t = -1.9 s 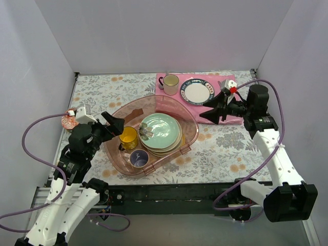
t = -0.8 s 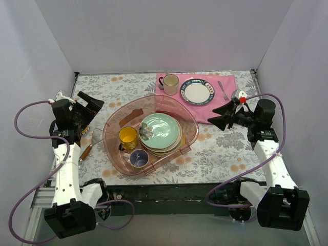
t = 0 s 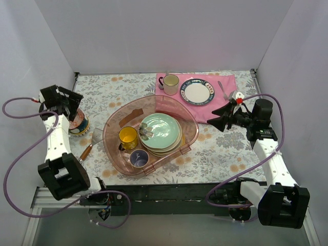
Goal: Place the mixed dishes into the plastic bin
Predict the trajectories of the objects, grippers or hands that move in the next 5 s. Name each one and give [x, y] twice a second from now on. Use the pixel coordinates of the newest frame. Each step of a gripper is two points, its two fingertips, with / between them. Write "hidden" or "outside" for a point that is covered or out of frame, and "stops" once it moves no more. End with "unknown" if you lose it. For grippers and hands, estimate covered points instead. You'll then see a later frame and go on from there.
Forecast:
red patterned bowl: [73, 119] [73, 119] [73, 119] [72, 119] [72, 118] hidden [115, 103] hidden [159, 125] hidden hidden
robot's left gripper: [77, 112]/[82, 98] [78, 114]/[84, 109] [80, 114]/[83, 112] [80, 113]/[81, 112] [76, 107]/[77, 107] [84, 97]/[85, 97] [114, 92]/[115, 92] [145, 102]/[147, 102] [164, 121]/[165, 121] [168, 132]/[169, 132] [166, 131]/[172, 133]

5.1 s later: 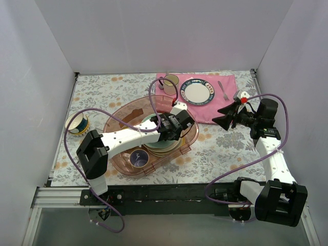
dark teal bowl with cream interior: [76, 122] [76, 122] [76, 122] [76, 122] hidden [76, 122] [76, 122] [76, 122] [76, 121] [75, 119] [82, 108]
robot's left gripper: [165, 131]/[173, 133] [160, 123]/[179, 127] [123, 107]/[143, 103] [93, 113]/[110, 104] [82, 117]/[96, 107] [79, 114]/[90, 106] [81, 116]/[86, 113] [83, 117]/[86, 115] [84, 116]/[86, 116] [82, 113]/[84, 112] [89, 99]/[90, 99]

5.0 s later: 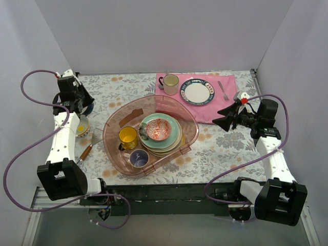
dark teal bowl with cream interior: [83, 107] [110, 108] [138, 110] [149, 114] [156, 117] [160, 120] [160, 121] [160, 122] [160, 125] stops
robot's left gripper: [90, 98]/[92, 98] [124, 95]/[126, 95] [150, 106]/[151, 106] [166, 117]/[168, 117] [172, 123]/[173, 124] [172, 126]/[173, 126] [171, 127]/[172, 127] [171, 127]/[172, 127] [170, 127]/[172, 128] [165, 123]/[175, 126] [147, 112]/[168, 114]

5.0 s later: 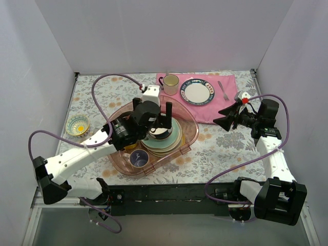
yellow and blue patterned bowl: [78, 125] hidden [78, 125] [78, 125] [78, 125] [78, 125] [77, 125] [77, 124] [76, 120] [84, 106] [122, 103]
robot's left gripper: [149, 112]/[170, 115] [107, 105]/[126, 98] [83, 118]/[97, 105] [83, 128]/[95, 118] [84, 124]/[90, 119] [85, 123]/[89, 121] [85, 122]/[87, 120] [83, 119]/[85, 118] [81, 114]/[82, 113] [84, 99]/[85, 98] [125, 91]/[126, 91]

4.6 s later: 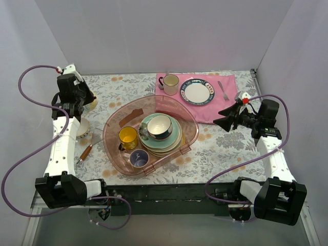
yellow and blue patterned bowl: [86, 101] [135, 103] [173, 112] [188, 118] [191, 120] [193, 121] [194, 119] [187, 112] [170, 115] [161, 122] [158, 125]
robot's left gripper: [91, 94]/[92, 93] [137, 93]/[138, 93] [181, 122]/[182, 123] [196, 130]/[197, 131] [201, 129]/[202, 130] [200, 125]/[207, 135] [189, 119]/[207, 137] [171, 112]/[189, 127] [140, 95]/[160, 99] [112, 108]/[132, 104] [107, 121]/[127, 115]
robot's right gripper: [213, 120]/[218, 112] [218, 110]/[223, 101] [210, 92]/[214, 84] [198, 110]/[204, 103] [197, 115]/[199, 113] [197, 115]/[197, 115] [195, 113]/[195, 113] [189, 106]/[189, 106] [171, 108]/[171, 108] [157, 116]/[157, 116] [159, 115]/[159, 115]

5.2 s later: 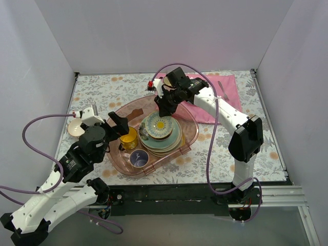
white bowl with dark stripes: [79, 128] [79, 128] [79, 128] [79, 128] [79, 128] [79, 128] [79, 129] [80, 118] [97, 103] [131, 101] [156, 107]
robot's left gripper: [108, 124]/[126, 117] [109, 123]/[128, 115] [97, 113]/[114, 103] [84, 125]/[90, 108] [79, 144]/[80, 125] [78, 147]/[77, 135] [78, 141]/[78, 139] [74, 129]/[74, 128] [91, 110]/[92, 109] [128, 106]/[129, 105] [157, 112]/[158, 112]
robot's right gripper: [159, 116]/[160, 114] [158, 119]/[162, 111] [164, 117]/[167, 107] [191, 118]/[195, 108] [196, 117]/[201, 107] [199, 115]/[204, 106] [201, 116]/[205, 107] [201, 118]/[206, 109] [202, 120]/[206, 110] [199, 121]/[202, 110] [197, 119]/[200, 107]

